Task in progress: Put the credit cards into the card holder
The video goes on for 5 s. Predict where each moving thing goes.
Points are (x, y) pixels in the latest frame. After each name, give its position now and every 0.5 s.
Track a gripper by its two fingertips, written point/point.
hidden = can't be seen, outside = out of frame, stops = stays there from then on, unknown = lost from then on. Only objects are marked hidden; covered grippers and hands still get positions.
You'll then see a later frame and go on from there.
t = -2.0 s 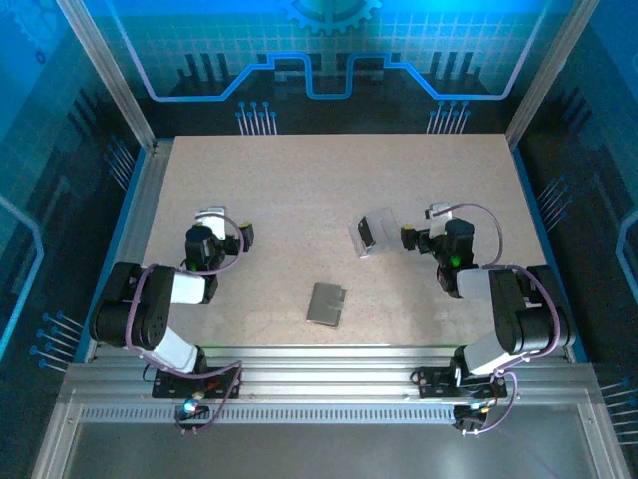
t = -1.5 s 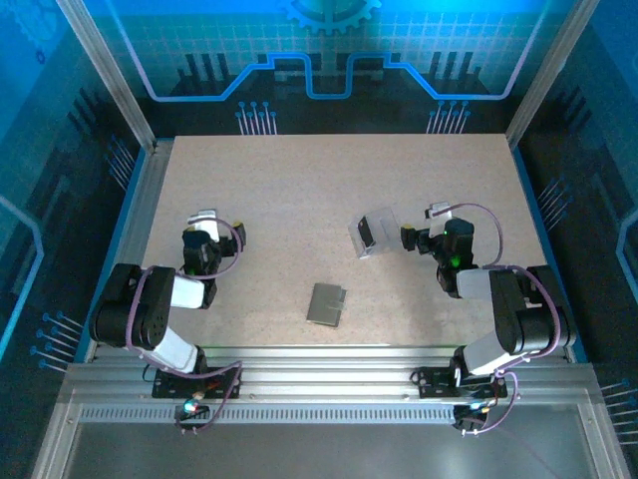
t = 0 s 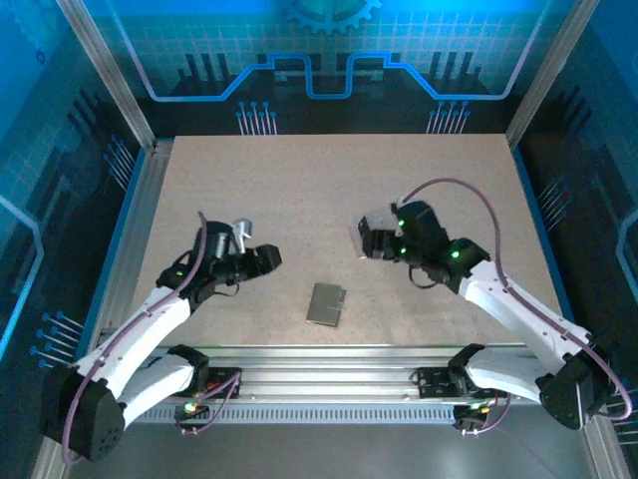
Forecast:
grey-green card holder wallet: (326, 304) (325, 304) (324, 296) (322, 290) (321, 290) (322, 289) (324, 287) (327, 286) stops
robot's left gripper: (263, 261)/(280, 256) (303, 301)/(314, 299) (310, 305)/(316, 303) (297, 285)/(301, 284) (299, 289)/(301, 288) (302, 286)/(304, 286) (304, 285)/(306, 284) (307, 285)/(308, 284) (312, 281)/(313, 280) stops
robot's right gripper: (369, 240)/(398, 240) (338, 308)/(353, 306) (334, 292)/(338, 291) (327, 284)/(337, 281) (316, 282)/(324, 278) (317, 285)/(327, 279) (331, 285)/(347, 278) (327, 288)/(342, 284) (331, 284)/(347, 280) (332, 281)/(345, 279) (334, 276)/(334, 276)

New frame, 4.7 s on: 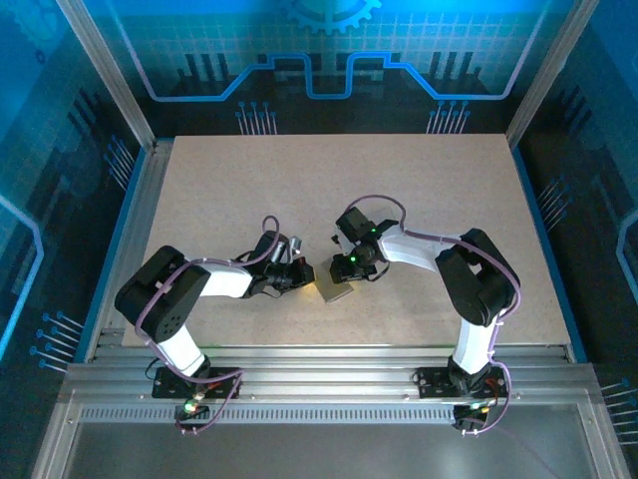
grey-green card holder wallet: (332, 280) (326, 284) hidden hidden hidden (313, 279) (316, 276) stops
robot's left gripper: (314, 280)/(314, 280) (304, 285)/(309, 284) (259, 285)/(267, 281) (243, 287)/(251, 280) (265, 276)/(275, 269) (290, 268)/(300, 263) (316, 299)/(325, 297) (290, 279)/(300, 275) (301, 268)/(307, 265) (302, 269)/(307, 266) (300, 274)/(306, 271)
robot's right gripper: (334, 280)/(342, 279) (330, 280)/(331, 280) (322, 253)/(323, 252) (307, 288)/(316, 277) (318, 300)/(319, 300) (320, 307)/(321, 306) (339, 273)/(346, 271) (337, 270)/(350, 266) (318, 271)/(329, 268) (317, 274)/(329, 269) (323, 269)/(324, 269)

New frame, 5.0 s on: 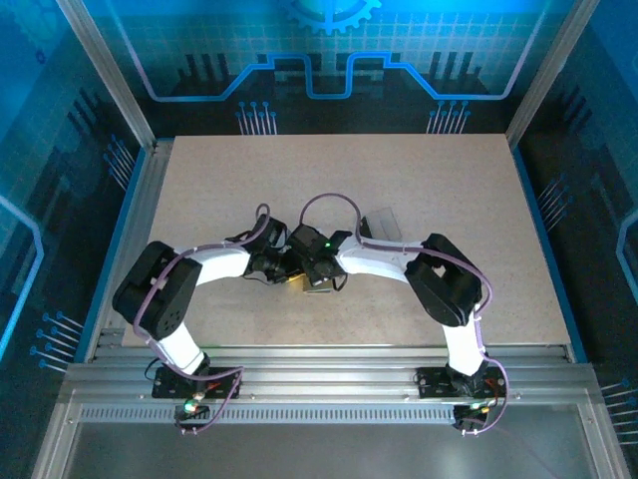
grey-green card holder wallet: (319, 273) (325, 288) (331, 293) (338, 292) (343, 291) (343, 291) (343, 291) (341, 291) (335, 292) (323, 292) (322, 289)
robot's left gripper: (301, 274)/(306, 272) (311, 285)/(316, 284) (322, 289)/(326, 288) (331, 289)/(334, 288) (333, 288)/(335, 288) (332, 289)/(335, 288) (332, 289)/(335, 288) (326, 301)/(335, 298) (323, 302)/(332, 299) (304, 307)/(314, 302) (268, 311)/(280, 303)
robot's right gripper: (323, 269)/(324, 269) (331, 284)/(332, 284) (342, 290)/(343, 290) (366, 292)/(375, 292) (339, 283)/(352, 282) (347, 288)/(362, 288) (355, 288)/(356, 288) (375, 280)/(376, 280) (341, 284)/(344, 283) (316, 283)/(322, 282) (305, 281)/(306, 280)

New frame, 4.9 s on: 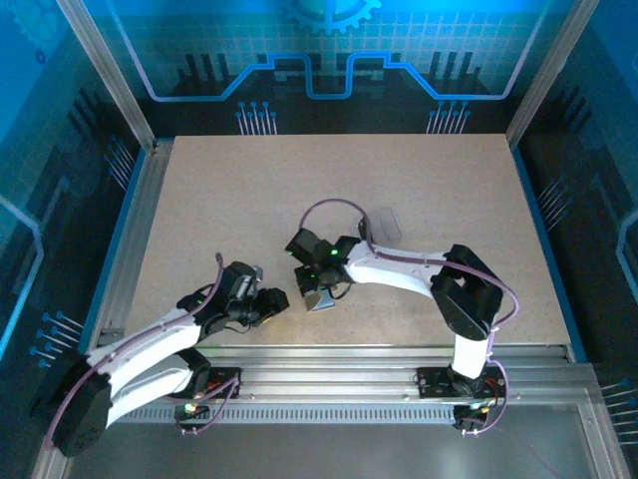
grey-green card holder wallet: (317, 291) (344, 281) (331, 286) (327, 286) (323, 290) (323, 292) (327, 290) (330, 288) stops
robot's left gripper: (275, 311)/(287, 304) (256, 316)/(269, 308) (255, 311)/(268, 303) (260, 299)/(273, 291) (276, 285)/(283, 281) (292, 286)/(294, 284) (306, 290)/(309, 288) (307, 290)/(310, 288) stops
robot's right gripper: (310, 282)/(311, 282) (338, 273)/(339, 272) (311, 296)/(322, 287) (299, 294)/(320, 286) (297, 292)/(314, 288) (305, 290)/(313, 290) (316, 283)/(326, 281) (330, 275)/(340, 270) (332, 277)/(346, 270) (333, 277)/(340, 273) (324, 282)/(331, 279)

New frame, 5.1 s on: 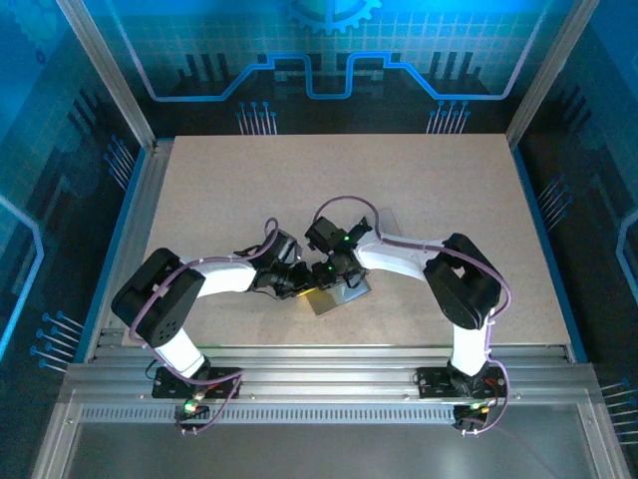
grey-green card holder wallet: (335, 287) (335, 288) (336, 288) (337, 291) (336, 291) (339, 293) (344, 296) stops
robot's left gripper: (311, 289)/(314, 288) (311, 289)/(314, 288) (314, 288)/(317, 286) (311, 287)/(315, 285) (300, 282)/(307, 277) (291, 283)/(303, 276) (288, 293)/(301, 287) (289, 284)/(303, 278) (306, 260)/(320, 253) stops
robot's right gripper: (322, 283)/(332, 279) (318, 292)/(334, 288) (315, 308)/(331, 304) (322, 295)/(342, 289) (318, 295)/(336, 290) (329, 280)/(344, 276) (339, 293)/(357, 289) (350, 241)/(377, 234) (359, 237)/(379, 229) (361, 232)/(381, 225) (364, 232)/(382, 225)

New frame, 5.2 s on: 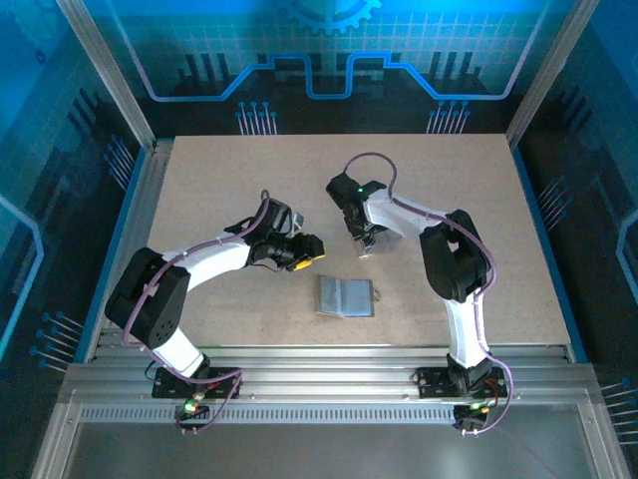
black credit card: (366, 233) (369, 231) (370, 231) (369, 230) (360, 227) (359, 224) (364, 242) (360, 269) (348, 277) (341, 282) (340, 285)
robot's left gripper: (311, 261)/(323, 254) (311, 262)/(323, 256) (310, 263)/(323, 256) (311, 263)/(323, 256) (310, 265)/(322, 259) (303, 272)/(319, 266) (312, 280)/(331, 282) (303, 290)/(320, 293) (300, 295)/(316, 298) stops
robot's right gripper: (365, 230)/(382, 224) (372, 227)/(383, 222) (375, 226)/(381, 223) (376, 226)/(380, 224) (375, 224)/(376, 224) (370, 219)/(371, 219) (371, 238)/(372, 238) (365, 273)/(366, 273) (351, 275)/(352, 275) (347, 281)/(348, 281) (345, 281)/(346, 281)

